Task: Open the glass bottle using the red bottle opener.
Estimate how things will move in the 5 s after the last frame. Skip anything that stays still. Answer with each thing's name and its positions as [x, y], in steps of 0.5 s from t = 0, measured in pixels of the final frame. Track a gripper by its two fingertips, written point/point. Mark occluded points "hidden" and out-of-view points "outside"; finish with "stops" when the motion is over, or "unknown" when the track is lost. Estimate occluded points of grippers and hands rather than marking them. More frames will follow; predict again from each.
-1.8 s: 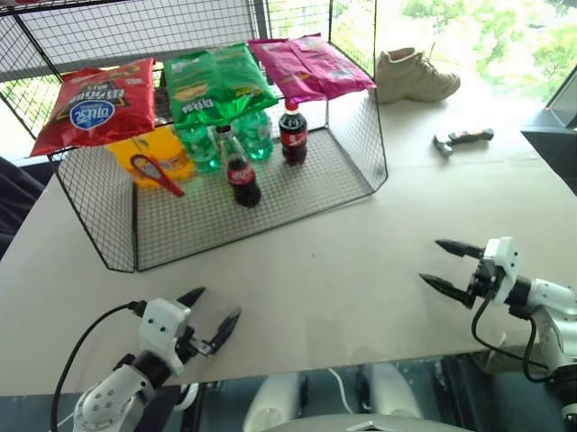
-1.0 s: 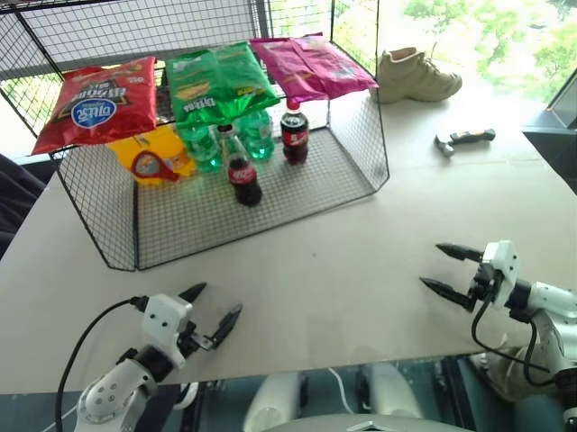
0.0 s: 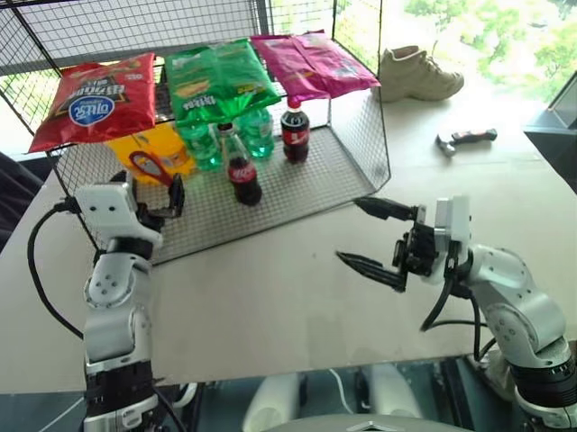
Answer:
red bottle opener: [151, 169] [155, 168] [158, 167] [160, 164] [162, 162] [160, 158] [151, 157] [179, 174] [230, 201] [269, 223] [308, 245]
left gripper: [125, 171]/[178, 174] [134, 167]/[171, 168] [143, 163]/[163, 162] [146, 159]/[153, 156] [150, 156]/[155, 152] [147, 153]/[150, 148] [137, 152]/[139, 147] [165, 167]/[168, 163] [218, 193]/[223, 190] [262, 213]/[266, 211] [305, 234]/[309, 233]
right gripper: [352, 200]/[335, 253] [350, 199]/[333, 251] [348, 198]/[330, 250] [347, 197]/[327, 248] [348, 198]/[328, 248] [349, 199]/[329, 248] [350, 202]/[330, 250] [351, 206]/[332, 253] [347, 224]/[331, 264] [330, 246]/[320, 276] [312, 268]/[308, 288]

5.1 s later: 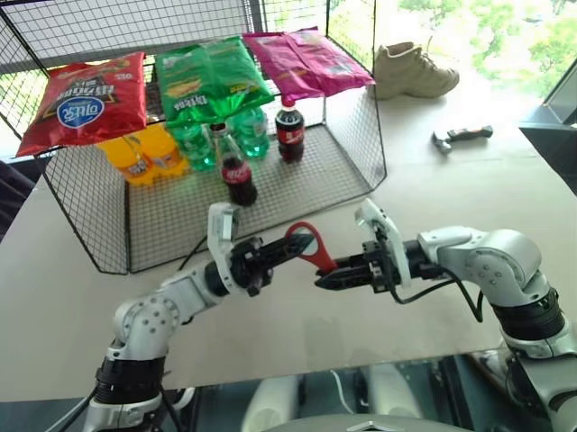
red bottle opener: [311, 248] [313, 251] [355, 244] [372, 191] [362, 184] [356, 179] [362, 172] [377, 156] [376, 156] [375, 157] [371, 159]
glass cola bottle: [235, 170] [235, 170] [235, 170] [240, 167] [240, 167] [241, 167] [260, 183] [306, 211] stops
metal bottle cap: [217, 126] [217, 126] [217, 126] [224, 122] [224, 122] [227, 124] [250, 143] [306, 173] stops
left gripper: [309, 237]/[315, 236] [311, 235]/[316, 239] [270, 225]/[292, 242] [198, 177]/[243, 189] [215, 163]/[258, 172] [228, 154]/[266, 158] [252, 169]/[286, 177] [303, 193]/[338, 213] [301, 186]/[342, 212] [301, 178]/[339, 199] [301, 175]/[337, 194]
right gripper: [316, 273]/[315, 283] [316, 276]/[316, 284] [355, 266]/[352, 272] [370, 209]/[363, 213] [360, 202]/[354, 207] [354, 197]/[348, 202] [360, 190]/[355, 195] [373, 174]/[367, 178] [372, 174]/[365, 178] [372, 175]/[365, 179] [369, 177]/[362, 181]

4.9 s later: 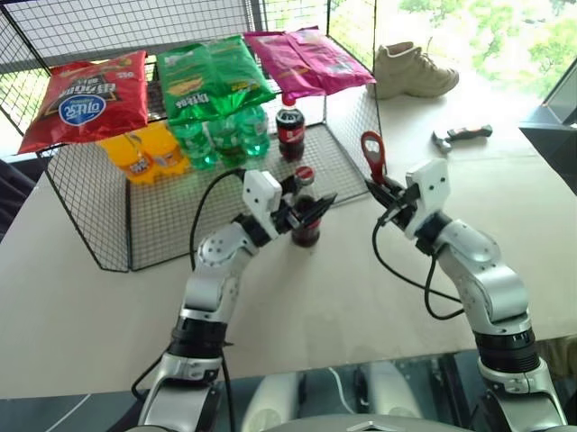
red bottle opener: [374, 158] [356, 166] [350, 166] [349, 166] [348, 167] [347, 167] [346, 167] [331, 172] [319, 176] [315, 175] [311, 175]
left gripper: [301, 174]/[337, 193] [301, 180]/[334, 197] [299, 178]/[333, 194] [299, 175]/[335, 195] [298, 172]/[338, 196] [298, 171]/[337, 196] [298, 172]/[329, 187] [299, 172]/[326, 183] [299, 172]/[325, 184] [297, 173]/[323, 184] [294, 174]/[320, 184]
right gripper: [371, 175]/[365, 180] [357, 183]/[351, 187] [352, 182]/[344, 186] [351, 182]/[343, 187] [350, 183]/[342, 188] [349, 183]/[341, 188] [348, 183]/[340, 187] [338, 179]/[332, 186] [331, 168]/[329, 179] [328, 163]/[328, 175] [324, 164]/[325, 176]

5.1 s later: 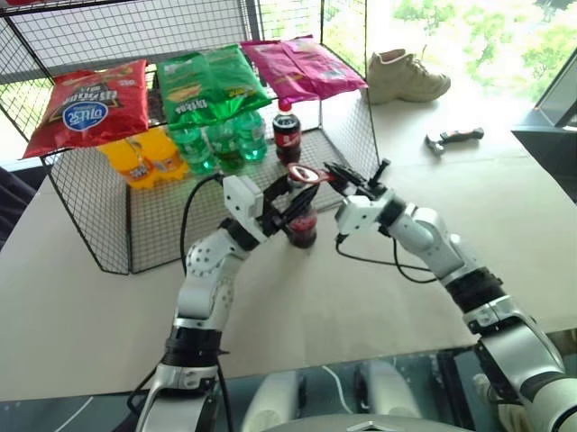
red bottle opener: [311, 175] [303, 177] [300, 179] [302, 178] [302, 179] [305, 184] [306, 181] [305, 167] [311, 145] [318, 137] [319, 148]
metal bottle cap: [298, 175] [292, 179] [289, 181] [291, 181] [292, 181] [291, 184] [293, 183] [295, 173] [303, 149] [312, 138] [317, 255]
left gripper: [294, 174]/[319, 185] [291, 179]/[325, 193] [289, 183]/[330, 198] [292, 181]/[325, 194] [293, 181]/[326, 194] [294, 182]/[327, 197] [296, 182]/[328, 195] [300, 179]/[330, 194] [309, 176]/[332, 194] [310, 176]/[331, 194] [299, 178]/[335, 201]
right gripper: [324, 163]/[325, 175] [316, 161]/[318, 175] [312, 160]/[315, 174] [314, 159]/[317, 174] [314, 162]/[317, 176] [314, 173]/[317, 186] [316, 165]/[320, 179] [317, 140]/[320, 152] [324, 117]/[324, 129] [332, 125]/[331, 139] [333, 141]/[330, 154]

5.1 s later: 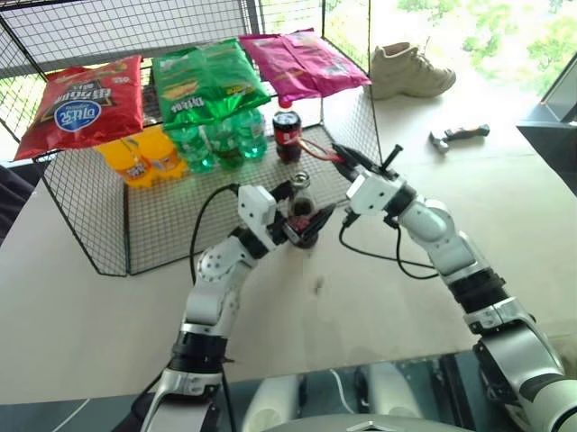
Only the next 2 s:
red bottle opener: [319, 151] [334, 149] [377, 163] [384, 220] [387, 230]
metal bottle cap: [318, 285] [308, 337] [319, 347] stops
left gripper: [296, 179]/[336, 203] [295, 195]/[328, 222] [280, 226]/[309, 257] [249, 257]/[278, 282] [239, 269]/[269, 293]
right gripper: [333, 144]/[330, 157] [345, 143]/[343, 156] [384, 166]/[378, 174] [402, 230]/[389, 243] [424, 239]/[405, 263]

